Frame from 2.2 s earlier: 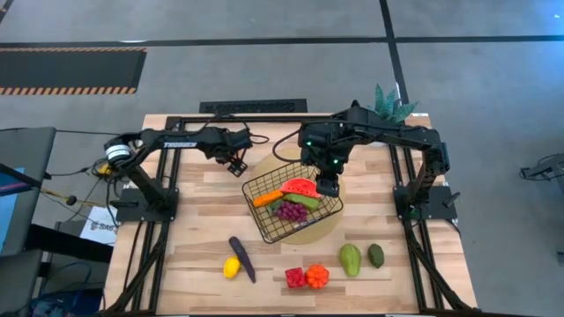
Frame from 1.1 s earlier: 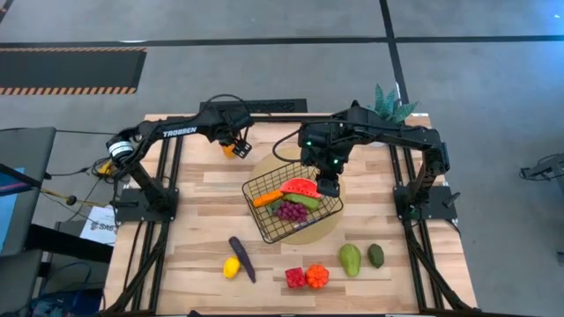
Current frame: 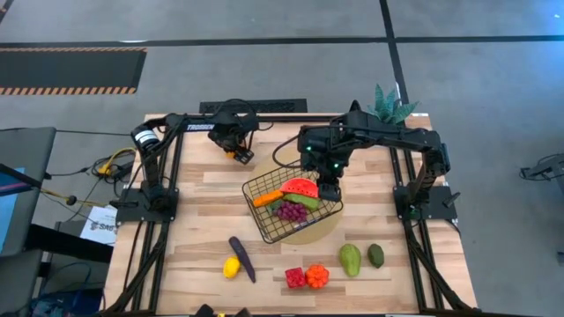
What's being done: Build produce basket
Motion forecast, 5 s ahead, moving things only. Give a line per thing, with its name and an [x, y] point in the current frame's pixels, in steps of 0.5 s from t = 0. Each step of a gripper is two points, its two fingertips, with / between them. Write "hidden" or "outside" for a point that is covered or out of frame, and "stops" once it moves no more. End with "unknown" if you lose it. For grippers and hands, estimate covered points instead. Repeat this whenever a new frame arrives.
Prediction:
orange mango: [231, 148] [232, 136] [233, 124] [249, 160] [277, 195] [286, 207] [281, 218] [280, 221] [280, 223] stops
robot's left gripper: [229, 149]/[237, 156] [230, 149]/[236, 155] [227, 132]/[234, 138] [246, 165]/[249, 175] [285, 197]/[286, 208] [282, 209]/[282, 219] [277, 216]/[275, 226] [277, 216]/[274, 226] [279, 208]/[276, 222] [288, 198]/[288, 203] [255, 174]/[255, 174]
robot's right gripper: [320, 196]/[320, 188] [320, 194]/[321, 187] [320, 159]/[321, 158] [342, 113]/[342, 112] [344, 110]/[344, 110] [341, 114]/[341, 113] [341, 114]/[341, 114] [341, 114]/[341, 114] [341, 114]/[341, 114] [344, 110]/[345, 110] [354, 103]/[354, 103]

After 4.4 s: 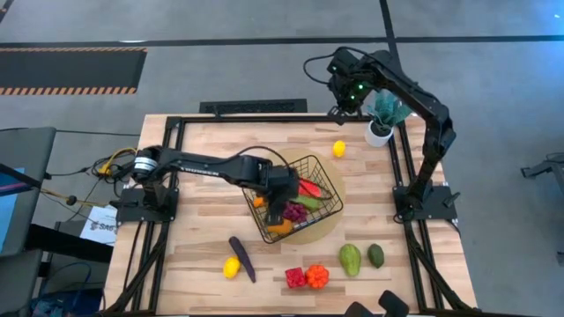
robot's left gripper: [286, 202]/[285, 208] [257, 175]/[257, 175] [239, 163]/[239, 163] [220, 150]/[220, 150] [216, 152]/[216, 152] [221, 152]/[221, 152] [224, 155]/[224, 155] stops
robot's right gripper: [343, 112]/[343, 111] [349, 107]/[350, 106] [378, 108]/[379, 107] [387, 186]/[387, 186] [391, 231]/[392, 231] [392, 244]/[394, 243] [389, 247]/[401, 243] [381, 254]/[395, 250] [374, 260]/[387, 256] [372, 271]/[387, 266] [368, 275]/[384, 269]

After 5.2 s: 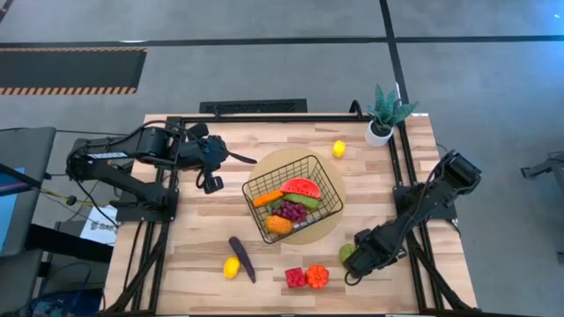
dark green avocado: hidden hidden hidden hidden hidden hidden [340, 217] [324, 204] [313, 184] hidden hidden
robot's right gripper: [368, 271]/[384, 265] [373, 261]/[389, 254] [369, 256]/[384, 249] [369, 254]/[383, 248] [373, 249]/[378, 247] [363, 235]/[368, 233] [345, 224]/[350, 221] [326, 211]/[329, 207] [314, 190]/[317, 186] [294, 187]/[296, 183] [285, 211]/[287, 208]

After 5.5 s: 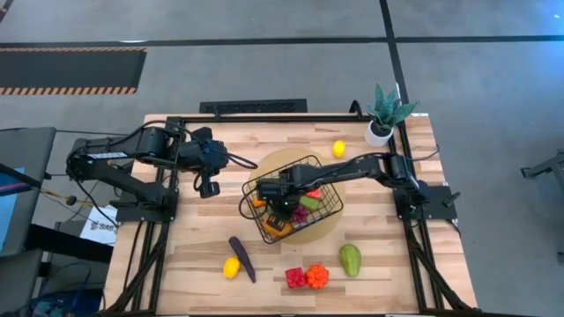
robot's right gripper: [284, 216]/[287, 212] [282, 220]/[290, 208] [294, 221]/[303, 209] [326, 249]/[340, 239] [339, 257]/[356, 250] [345, 263]/[362, 257] [349, 268]/[366, 263] [349, 261]/[366, 257] [346, 261]/[362, 257] [345, 261]/[361, 258] [350, 259]/[354, 258]

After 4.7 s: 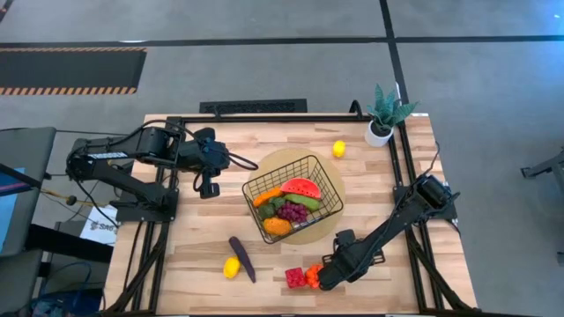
light green papaya: hidden hidden hidden hidden hidden [353, 254] [354, 253] [354, 253] [354, 252] [337, 233] [321, 215]
robot's right gripper: [345, 261]/[360, 258] [352, 257]/[354, 256] [352, 257]/[352, 257] [349, 254]/[349, 254] [347, 250]/[352, 248] [348, 250]/[365, 244] [347, 253]/[364, 248] [349, 252]/[363, 248] [350, 250]/[361, 248] [340, 249]/[351, 246] [316, 222]/[328, 218]

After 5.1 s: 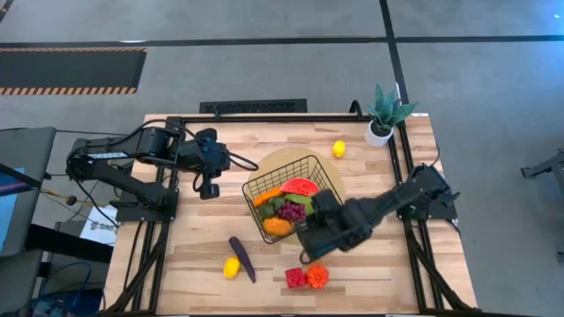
light green papaya: [317, 211] [299, 193] [305, 212] [305, 215] stops
robot's right gripper: [312, 214]/[323, 209] [297, 182]/[306, 175] [302, 211]/[309, 203] [301, 215]/[308, 207] [297, 218]/[314, 203] [295, 212]/[309, 198] [316, 206]/[331, 192] [316, 173]/[331, 162] [342, 150]/[358, 142] [335, 153]/[349, 146] [333, 149]/[348, 147]

